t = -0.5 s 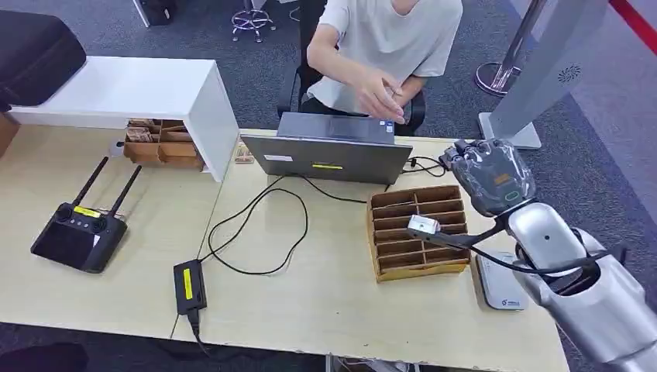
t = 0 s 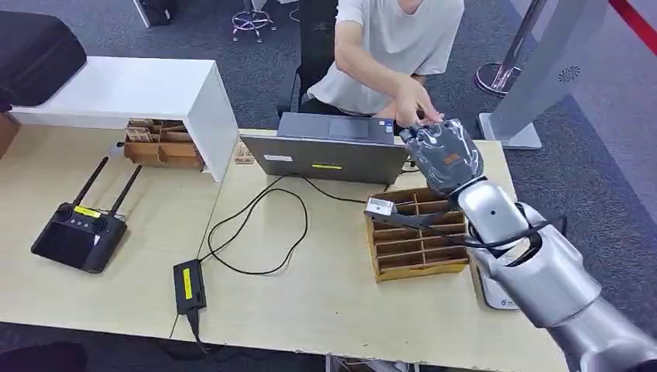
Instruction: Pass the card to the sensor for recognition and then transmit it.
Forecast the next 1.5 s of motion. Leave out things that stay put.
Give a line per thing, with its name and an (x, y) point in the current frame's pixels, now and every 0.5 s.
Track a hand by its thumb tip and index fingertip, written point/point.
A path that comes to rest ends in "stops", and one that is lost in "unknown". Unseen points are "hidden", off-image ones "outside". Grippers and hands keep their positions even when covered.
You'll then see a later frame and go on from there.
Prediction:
small card: (412, 132) (393, 136) (379, 139) hidden
robot hand: (406, 140)/(413, 129) (390, 140)/(398, 129) (374, 140)/(378, 126) (359, 139)/(343, 113)
human hand: (416, 126)/(440, 121) (395, 131)/(407, 139) (379, 133)/(381, 151) (381, 126)/(383, 145)

